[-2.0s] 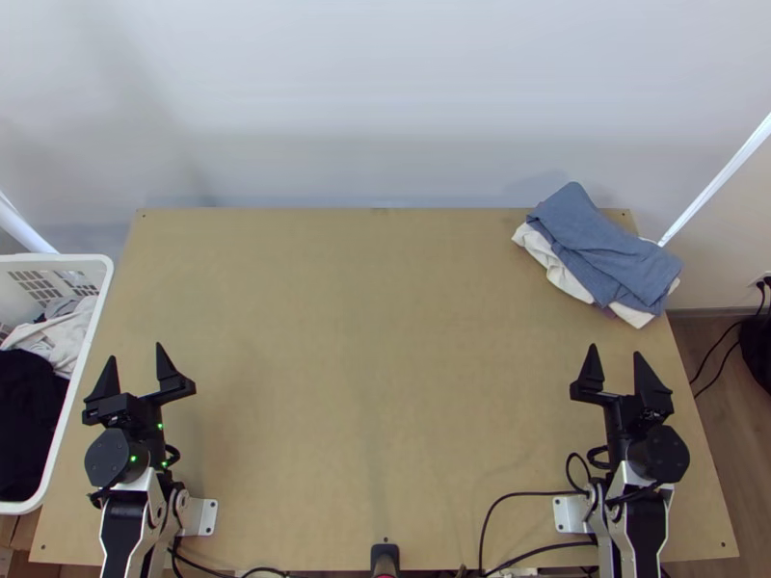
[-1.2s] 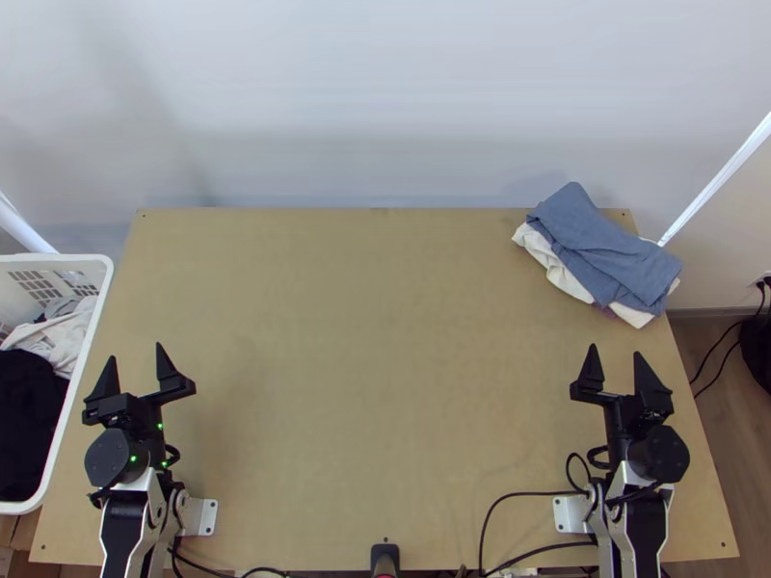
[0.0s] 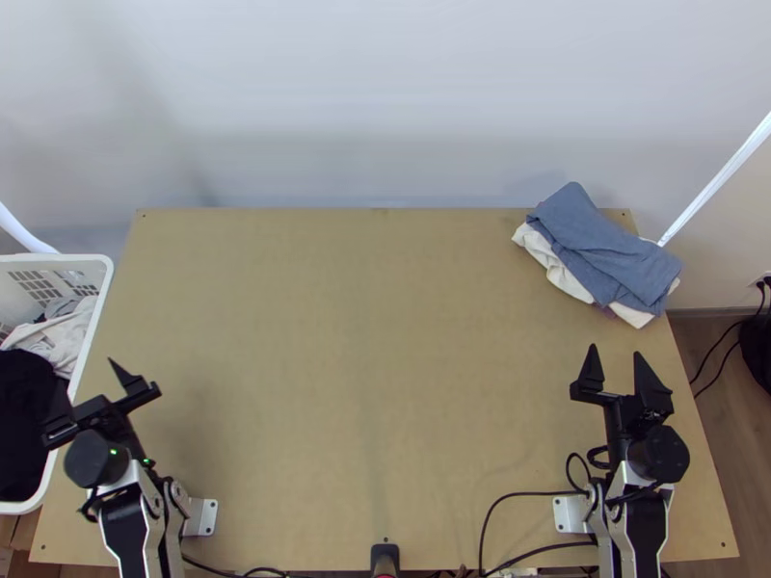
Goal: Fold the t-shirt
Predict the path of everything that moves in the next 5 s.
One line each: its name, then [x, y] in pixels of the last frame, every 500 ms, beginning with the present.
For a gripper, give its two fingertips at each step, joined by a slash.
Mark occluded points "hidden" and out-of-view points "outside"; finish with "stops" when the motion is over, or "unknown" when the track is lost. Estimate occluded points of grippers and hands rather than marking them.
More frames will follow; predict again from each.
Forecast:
black t-shirt: [24, 421] [24, 421] [24, 421] [24, 421] [24, 421] [24, 421] [24, 420] [20, 406] [20, 357] [62, 289] [148, 272]
robot's left gripper: [86, 366]/[86, 366] outside outside [4, 378]/[4, 378] [23, 362]/[23, 362] [41, 368]/[41, 368] [41, 373]/[41, 373] outside outside outside/[43, 110] [197, 137]/[197, 137]

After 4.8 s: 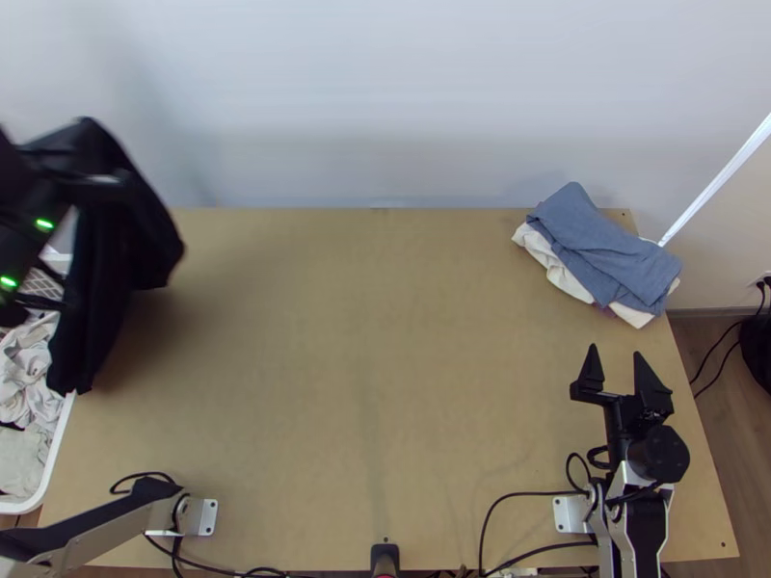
black t-shirt: [111, 255] [205, 298] [283, 336] [297, 353] [307, 359] [323, 362] stops
robot's left gripper: [111, 115]/[111, 115] [295, 178]/[365, 215] [493, 289]/[503, 299] [434, 323]/[474, 369] [483, 388]/[483, 388] [435, 249]/[435, 249] [267, 186]/[267, 186] [183, 220]/[183, 220] [170, 257]/[170, 257] [158, 271]/[158, 271] [144, 277]/[144, 277]
robot's right gripper: [616, 347]/[616, 347] [616, 347]/[616, 347] [616, 347]/[616, 347] [616, 347]/[616, 347] [616, 347]/[616, 347] [616, 347]/[616, 347] [616, 347]/[616, 347] [612, 346]/[612, 346] [577, 347]/[577, 347] [560, 321]/[560, 321] [437, 241]/[437, 241]

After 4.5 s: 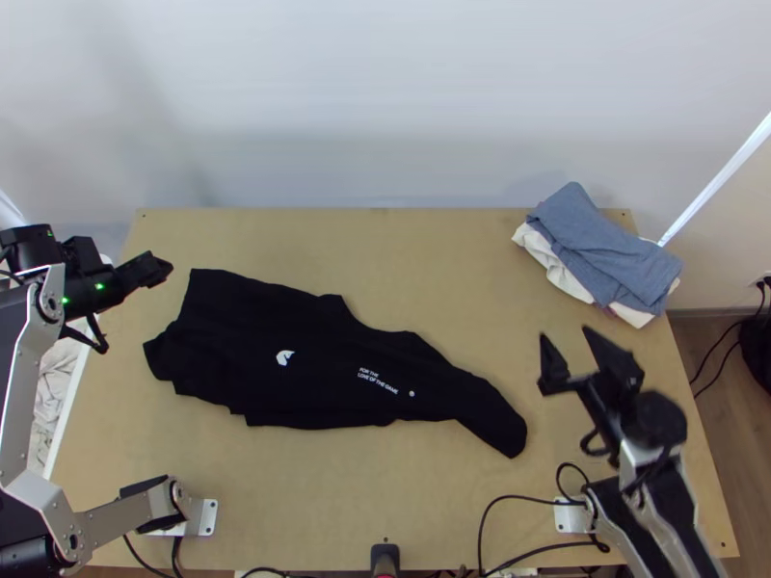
black t-shirt: [323, 362] [323, 362] [323, 362] [323, 362] [323, 362] [323, 362] [323, 362] [326, 360] [340, 356] stops
robot's left gripper: [158, 271]/[158, 271] [144, 277]/[144, 277] [134, 280]/[134, 280] [138, 284]/[138, 284] [143, 292]/[143, 292] [143, 291]/[143, 291] [143, 290]/[143, 290] [143, 288]/[143, 288] [154, 284]/[154, 284] stops
robot's right gripper: [560, 321]/[560, 321] [437, 241]/[437, 241] [324, 239]/[324, 239] [301, 248]/[301, 248] [283, 271]/[283, 271] [284, 287]/[284, 287] [282, 292]/[282, 292] [298, 290]/[298, 290] [374, 283]/[374, 283] [372, 276]/[372, 276] [370, 255]/[370, 255]

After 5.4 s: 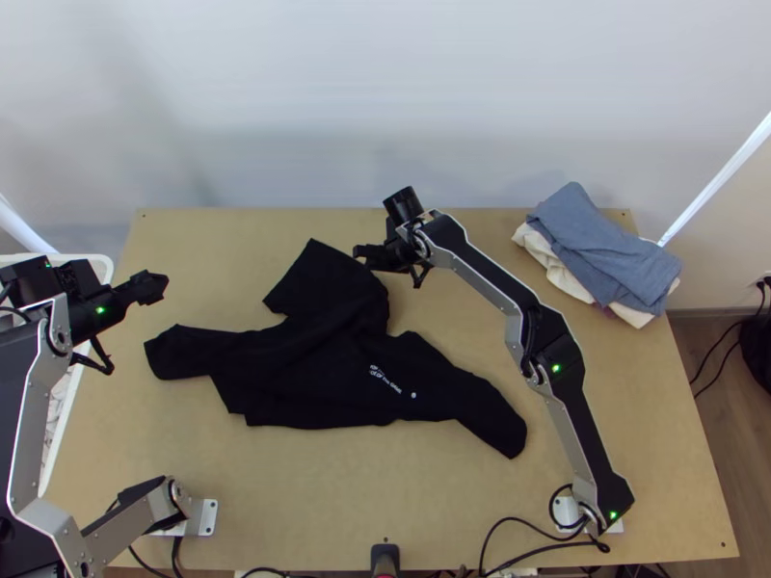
black t-shirt: [340, 356] [340, 356] [340, 356] [341, 358] [343, 361] [343, 361] [334, 346] [306, 304] [325, 322] [344, 339] [353, 349]
robot's left gripper: [154, 283]/[154, 283] [154, 283]/[154, 283] [153, 284]/[153, 284] [153, 284]/[153, 284] [174, 300]/[174, 300] [182, 332]/[182, 332] [193, 310]/[193, 310] [114, 181]/[114, 181] [4, 165]/[67, 154] [57, 280]/[119, 286] [202, 308]/[202, 308]
robot's right gripper: [371, 264]/[371, 264] [376, 275]/[376, 275] [366, 283]/[366, 283] [365, 273]/[365, 273] [376, 248]/[376, 248] [381, 251]/[381, 251] [388, 233]/[388, 233] [422, 155]/[422, 155] [528, 72]/[528, 72] [621, 176]/[621, 176] [515, 244]/[515, 244]

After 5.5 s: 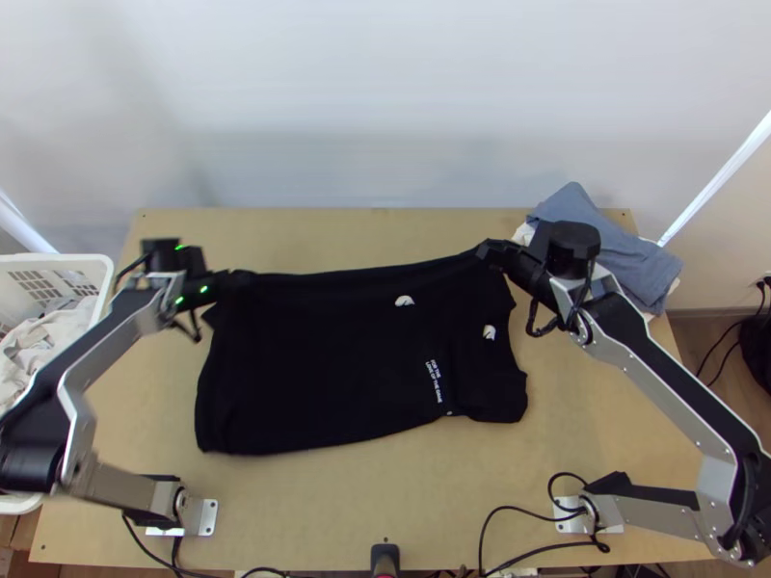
black t-shirt: [354, 354] [363, 350] [365, 350] [365, 350] [365, 350] [365, 350] [365, 350] [365, 350] [363, 343] [357, 326] [352, 308]
robot's left gripper: [231, 281]/[261, 274] [268, 265]/[268, 265] [193, 277]/[193, 277] [219, 302]/[219, 302] [216, 299]/[216, 299] [225, 297]/[225, 297] [226, 290]/[226, 290] [227, 291]/[227, 291] [227, 294]/[227, 294] [232, 291]/[232, 291] [167, 213]/[167, 213]
robot's right gripper: [468, 228]/[505, 241] [473, 217]/[511, 232] [470, 213]/[506, 231] [470, 214]/[507, 232] [470, 214]/[507, 233] [489, 224]/[489, 224] [489, 224]/[489, 224] [470, 215]/[506, 234] [470, 215]/[506, 234] [470, 215]/[506, 234] [485, 195]/[495, 200]

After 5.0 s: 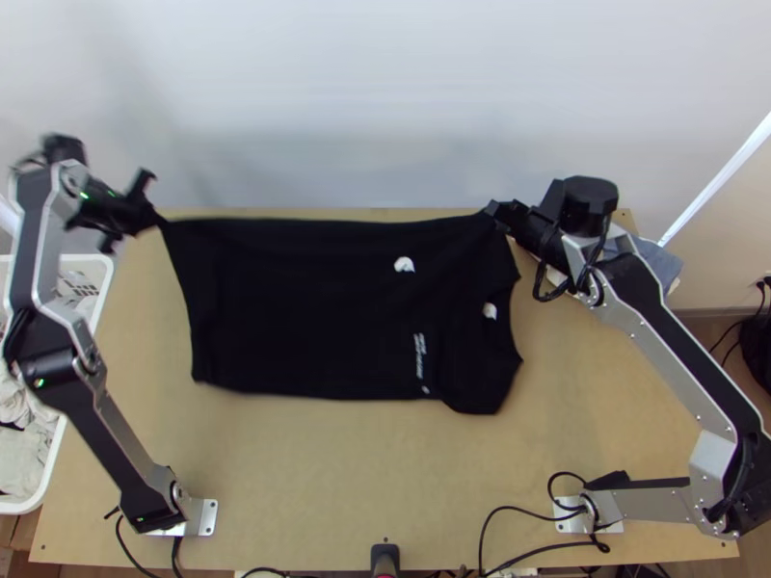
black t-shirt: [352, 308] [337, 247] [331, 159] [369, 254] [379, 390] [402, 383] [394, 371] [386, 359] [381, 350] stops
robot's left gripper: [167, 213]/[167, 213] [78, 138]/[116, 103] outside/[9, 31] outside outside [118, 266]/[125, 262] [175, 254]/[181, 251] [188, 230]/[225, 214] [195, 232]/[228, 213] [210, 219]/[210, 219] [177, 193]/[177, 193]
robot's right gripper: [485, 195]/[495, 200] [526, 123]/[538, 127] [656, 39]/[656, 39] outside outside [603, 239]/[648, 250] [536, 224]/[565, 232] [499, 208]/[525, 217] [499, 187]/[499, 187] [504, 175]/[504, 175] [578, 221]/[578, 221]

